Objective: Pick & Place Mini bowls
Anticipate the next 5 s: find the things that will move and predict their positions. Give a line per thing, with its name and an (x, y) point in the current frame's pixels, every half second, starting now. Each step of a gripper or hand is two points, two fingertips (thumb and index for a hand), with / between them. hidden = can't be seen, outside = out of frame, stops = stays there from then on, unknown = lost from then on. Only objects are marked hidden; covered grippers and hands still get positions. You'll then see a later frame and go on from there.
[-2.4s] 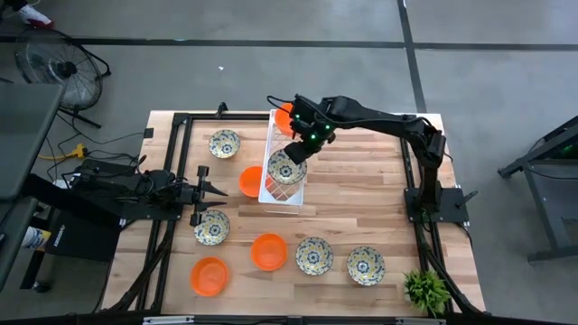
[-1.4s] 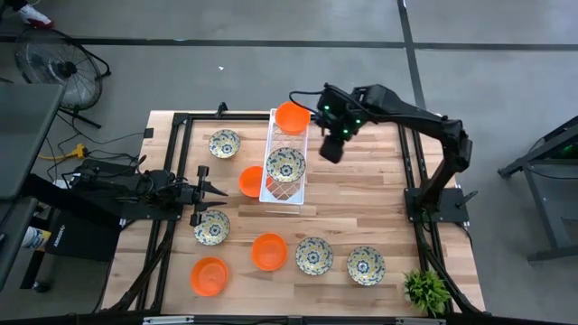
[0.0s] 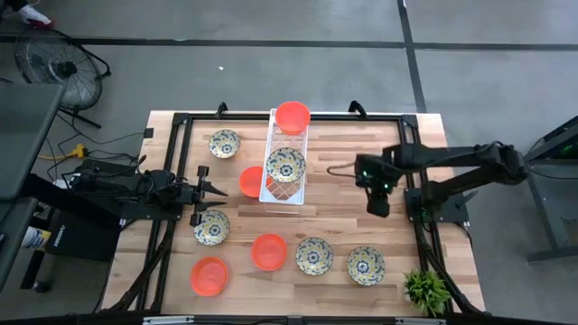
blue and yellow patterned bowl: (366, 265) (366, 265) (366, 265) (365, 263) (364, 253) (358, 217) (343, 178) (320, 165) (292, 155) (285, 158) (286, 161)
robot's right gripper: (369, 205)/(370, 199) (376, 233)/(378, 228) (371, 250)/(374, 242) (369, 253)/(372, 246) (367, 246)/(367, 246) (360, 200)/(360, 200) (350, 165)/(350, 165) (328, 152)/(328, 152) (302, 145)/(302, 145) (298, 152)/(298, 152) (300, 155)/(300, 155)

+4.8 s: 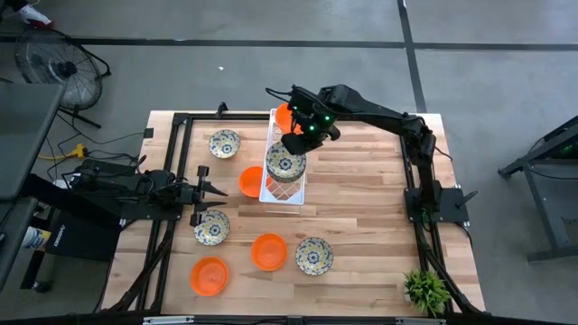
robot's right gripper: (300, 154)/(300, 154) (300, 156)/(300, 156) (298, 157)/(300, 156) (297, 155)/(300, 154) (315, 151)/(318, 148) (331, 161)/(334, 158) (350, 185)/(354, 183) (355, 198)/(358, 195) (354, 212)/(357, 205) (347, 227)/(352, 221) (327, 249)/(333, 243)

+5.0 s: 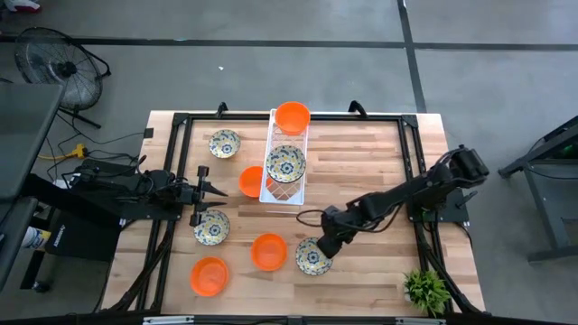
blue and yellow patterned bowl: (314, 255) (314, 255) (314, 255) (314, 255) (326, 249) (331, 220) (311, 180) (289, 153) (288, 156) stops
robot's right gripper: (327, 249)/(333, 243) (325, 248)/(331, 243) (326, 248)/(330, 244) (324, 250)/(326, 247) (336, 246)/(336, 246) (342, 207)/(343, 207) (323, 166)/(323, 166) (300, 147)/(300, 147) (302, 152)/(302, 152) (300, 157)/(300, 157) (302, 157)/(302, 157)

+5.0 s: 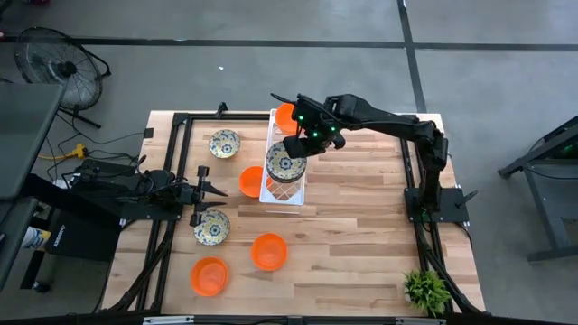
robot's right gripper: (302, 157)/(302, 157) (300, 157)/(302, 156) (298, 155)/(303, 153) (324, 156)/(330, 152) (341, 169)/(345, 162) (355, 206)/(356, 199) (346, 230)/(344, 222) (331, 240)/(327, 233) (324, 240)/(318, 234) (303, 251)/(297, 246) (291, 260)/(281, 254)

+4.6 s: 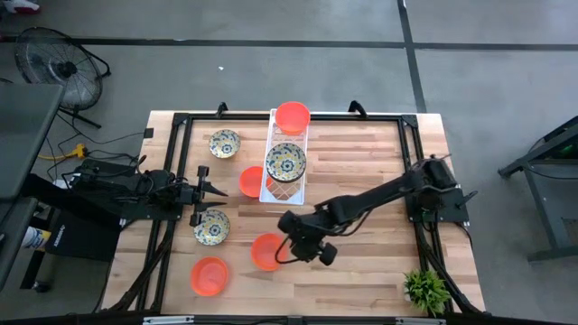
orange plastic bowl: (269, 252) (269, 252) (269, 252) (276, 246) (293, 222) (316, 184) (340, 147) (335, 128) (323, 113) (311, 99) (298, 99)
hand on the left: outside outside outside outside outside outside outside outside outside (358, 322)/(355, 315) (341, 323)/(331, 320)
hand on the right: outside outside outside outside outside outside outside outside outside (366, 323)/(361, 314) (348, 323)/(346, 319)
robot's right gripper: (298, 253)/(291, 248) (289, 260)/(280, 255) (287, 259)/(280, 255) (284, 256)/(284, 256) (307, 254)/(307, 254) (345, 216)/(345, 216) (353, 168)/(353, 168) (342, 139)/(342, 139) (330, 124)/(330, 124) (315, 112)/(315, 112) (303, 116)/(303, 116)

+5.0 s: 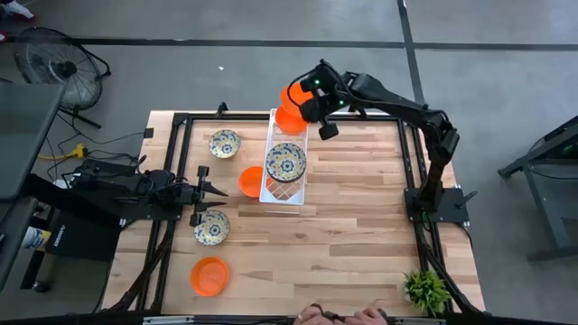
orange plastic bowl: (298, 99) (290, 110) (292, 110) (292, 115) stops
hand on the left: (341, 323)/(331, 320) (327, 323)/(319, 322) (332, 322)/(321, 322) (332, 323)/(321, 322) outside outside outside outside outside outside outside
hand on the right: (348, 323)/(346, 319) (333, 323)/(335, 319) (340, 323)/(339, 319) (343, 323)/(349, 319) outside outside outside outside outside outside outside
robot's right gripper: (303, 116)/(303, 116) (297, 126)/(297, 126) (299, 124)/(299, 123) (299, 127)/(296, 121) (307, 124)/(305, 117) (319, 130)/(318, 123) (337, 148)/(339, 141) (354, 171)/(354, 165) (361, 187)/(361, 185) stops

